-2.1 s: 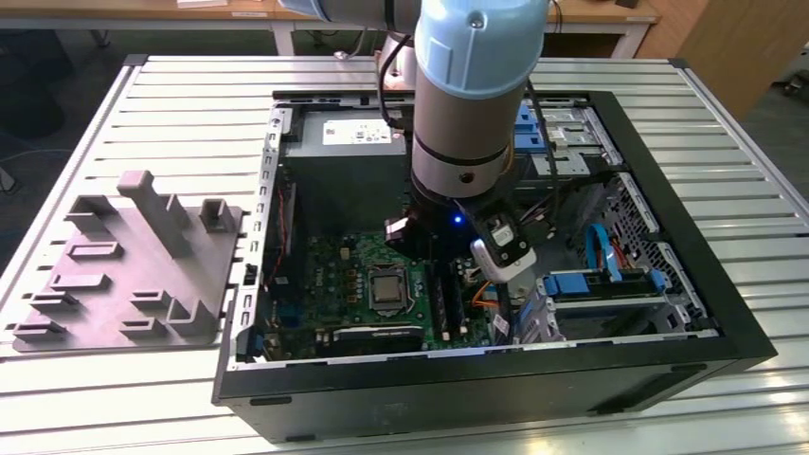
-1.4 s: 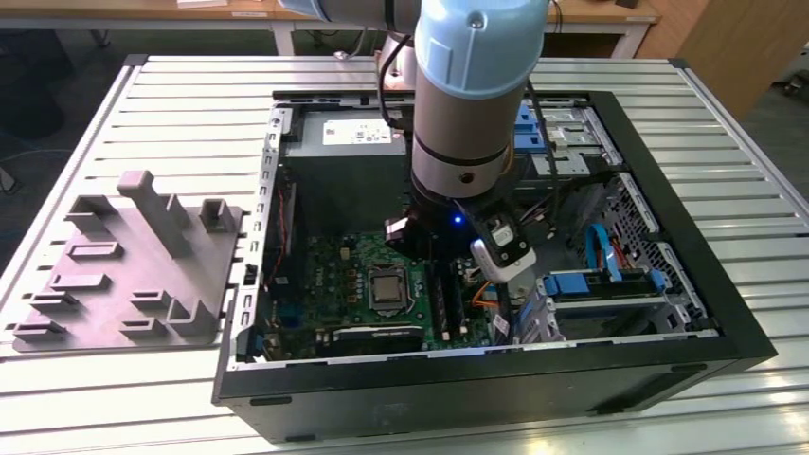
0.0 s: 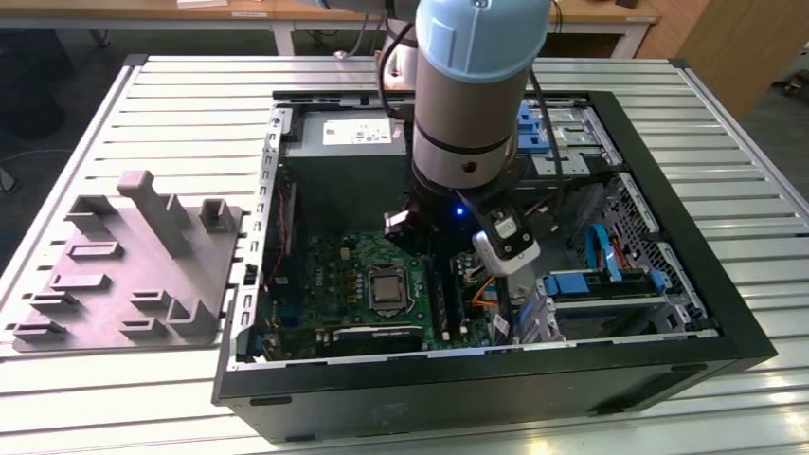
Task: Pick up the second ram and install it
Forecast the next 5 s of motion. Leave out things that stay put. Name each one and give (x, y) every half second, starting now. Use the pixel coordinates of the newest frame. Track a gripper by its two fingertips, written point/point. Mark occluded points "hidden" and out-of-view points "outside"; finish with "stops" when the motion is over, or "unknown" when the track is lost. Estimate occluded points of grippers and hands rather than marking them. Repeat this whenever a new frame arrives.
gripper: (447, 271)/(439, 271) (447, 269)/(439, 269) (447, 268)/(439, 269) (443, 268)/(443, 268) (444, 267)/(443, 268) (444, 267)/(444, 267) (444, 267)/(443, 267) (442, 263)/(442, 263) (440, 259)/(440, 259) (439, 253)/(439, 253) (438, 247)/(438, 247)

